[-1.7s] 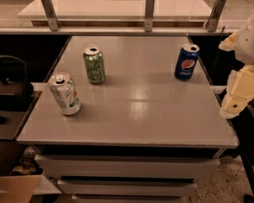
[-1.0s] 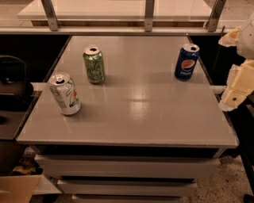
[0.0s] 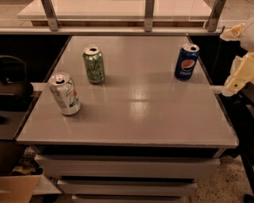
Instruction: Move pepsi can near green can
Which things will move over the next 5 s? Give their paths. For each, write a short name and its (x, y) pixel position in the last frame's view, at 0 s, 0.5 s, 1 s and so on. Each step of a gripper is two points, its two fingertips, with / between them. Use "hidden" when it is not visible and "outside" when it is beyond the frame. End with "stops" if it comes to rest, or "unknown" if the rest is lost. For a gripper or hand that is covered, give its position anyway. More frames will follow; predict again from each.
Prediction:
robot gripper: (225, 93)/(221, 37) (220, 91)/(220, 38) (216, 90)/(219, 39) (211, 88)/(216, 41) (202, 84)/(210, 42) (193, 81)/(203, 44) (188, 78)/(199, 45) (184, 76)/(195, 46) (181, 73)/(191, 48) (179, 68)/(188, 51) (178, 66)/(186, 53)

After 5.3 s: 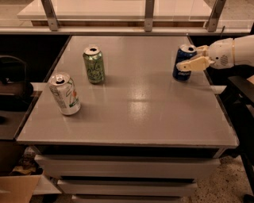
blue Pepsi can: (184, 63) (180, 62) (172, 60) (163, 58) (152, 58) (140, 59) (128, 60) (123, 61) (119, 63) (117, 63) (115, 62)
robot gripper: (177, 67)/(185, 54) (173, 65)/(181, 52) (166, 64)/(173, 50) (157, 63)/(164, 48) (146, 63)/(152, 48) (135, 64)/(139, 49) (123, 66)/(127, 49) (119, 67)/(122, 51) (115, 69)/(117, 52) (113, 69)/(116, 52) (112, 68)/(114, 51)

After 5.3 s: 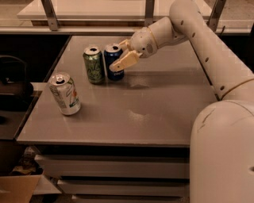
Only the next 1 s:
robot gripper: (111, 68)/(113, 51) (122, 76)/(113, 43) (124, 75)/(114, 42)

